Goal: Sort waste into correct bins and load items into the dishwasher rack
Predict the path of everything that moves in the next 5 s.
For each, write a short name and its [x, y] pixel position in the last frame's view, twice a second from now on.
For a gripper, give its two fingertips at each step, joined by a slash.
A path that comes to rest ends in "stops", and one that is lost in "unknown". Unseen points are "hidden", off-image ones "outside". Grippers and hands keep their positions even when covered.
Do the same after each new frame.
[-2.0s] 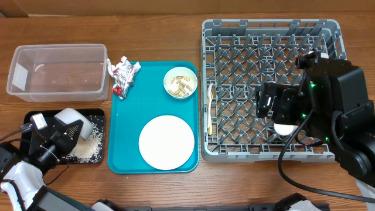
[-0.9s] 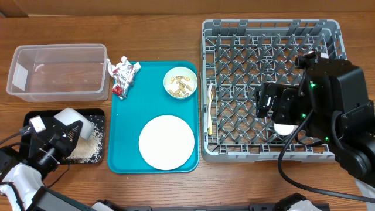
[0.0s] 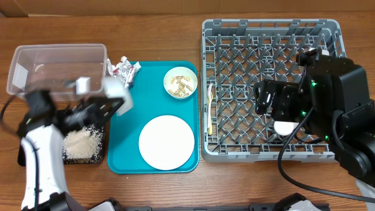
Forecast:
white bowl: [118, 96] [179, 70] [224, 52] [228, 57] [232, 62] [227, 64] [223, 70] [218, 69] stops
robot's left gripper: [128, 95]/[128, 95] [199, 60]/[199, 60] [230, 65]/[230, 65] [233, 66]/[233, 66] [235, 70]/[235, 70] [228, 70]/[230, 72] [214, 64]/[221, 70] [180, 56]/[188, 56] [150, 78]/[173, 77] [153, 83]/[169, 80] [159, 87]/[166, 86]
robot's right gripper: [257, 93]/[296, 95] [289, 89]/[330, 102] [292, 91]/[332, 104] [292, 93]/[333, 106] [292, 95]/[333, 108] [293, 97]/[334, 110] stops

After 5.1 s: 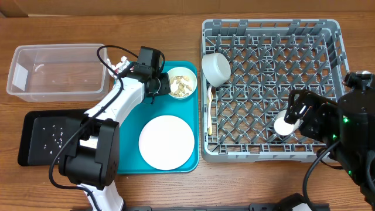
cream-white bowl: [180, 83] [175, 88] [162, 96] [162, 96] [162, 95] [145, 95] [108, 101] [82, 114] [73, 120] [66, 124] [88, 107]
peanut shells: [180, 86] [175, 91] [163, 99] [163, 99] [163, 99] hidden [105, 107] hidden hidden [70, 146] [70, 146]
robot's left gripper: [159, 88]/[166, 87] [158, 92]/[158, 92] [132, 95]/[148, 92] [167, 91]/[182, 96] [177, 100]/[177, 100] [167, 92]/[167, 92] [112, 89]/[113, 89] [83, 109]/[83, 109] [68, 127]/[68, 127] [65, 126]/[65, 126] [90, 111]/[90, 111]

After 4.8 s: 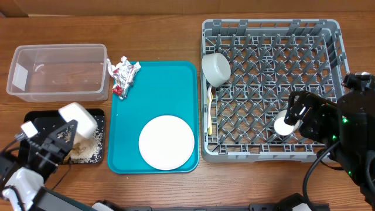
cream-white bowl: [78, 121] [103, 86] [197, 64] [230, 72] [242, 70] [232, 85] [234, 91] [235, 92] [234, 95] [231, 99] [228, 100]
robot's left gripper: [77, 121]/[77, 121] [116, 87]/[116, 87] [205, 73]/[205, 73] [236, 72]/[237, 73] [241, 73]/[241, 73] [228, 95]/[228, 95] [235, 94]/[235, 94] [234, 91]/[235, 91] [235, 96]/[235, 96] [232, 101]/[235, 102] [220, 99]/[228, 102]

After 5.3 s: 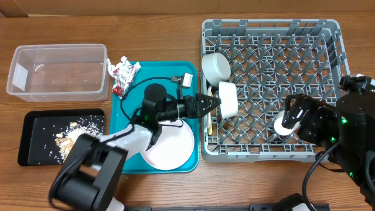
cream-white bowl: [228, 100] [228, 100] [225, 100] [223, 101] [220, 101] [217, 103] [214, 104] stops
robot's left gripper: [210, 104]/[221, 102] [201, 97]/[213, 104] [224, 94]/[224, 94] [225, 89]/[225, 89] [209, 94]/[210, 95] [221, 96]/[222, 97] [210, 91]/[212, 92] [170, 102]/[173, 103] [101, 87]/[125, 82] [124, 76]/[146, 78] [125, 80]/[138, 81]
robot's right gripper: [288, 105]/[329, 117] [288, 105]/[329, 117] [287, 106]/[327, 117] [287, 108]/[328, 120] [287, 109]/[328, 121] [287, 111]/[328, 122] [288, 113]/[329, 124] [288, 112]/[328, 123] [286, 99]/[326, 110] [274, 97]/[314, 107] [268, 98]/[307, 107]

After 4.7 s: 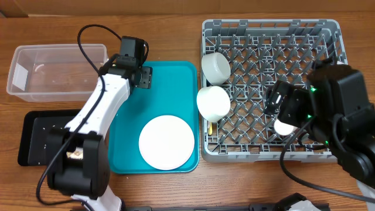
red and silver foil wrapper: hidden hidden hidden hidden [123, 87] hidden [80, 80] stops
robot's left gripper: [124, 75]/[143, 77] [127, 82]/[137, 83] [125, 82]/[136, 83] [125, 81]/[134, 82] [132, 82]/[132, 83] [88, 52]/[89, 52] [87, 57]/[105, 57] [124, 62]/[139, 66] [127, 73]/[132, 74] [136, 72]/[137, 72] [97, 48]/[97, 48]
robot's right gripper: [270, 97]/[309, 107] [268, 98]/[307, 108] [269, 101]/[308, 110] [269, 101]/[309, 111] [269, 103]/[309, 112] [270, 104]/[310, 113] stops

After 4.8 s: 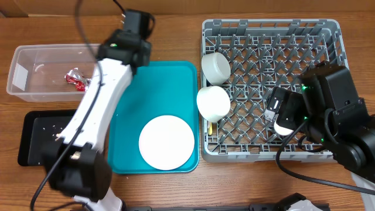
robot's left gripper: [126, 48]/[126, 48] [70, 64]/[91, 61] [64, 55]/[107, 57] [48, 116]/[98, 114] [50, 126]/[99, 123] stops
robot's right gripper: [270, 106]/[310, 115] [270, 104]/[310, 114] [282, 96]/[323, 100] [286, 113]/[327, 110] [285, 118]/[326, 114] [293, 106]/[340, 98] [266, 106]/[307, 94] [250, 126]/[282, 115] [251, 128]/[281, 118] stops

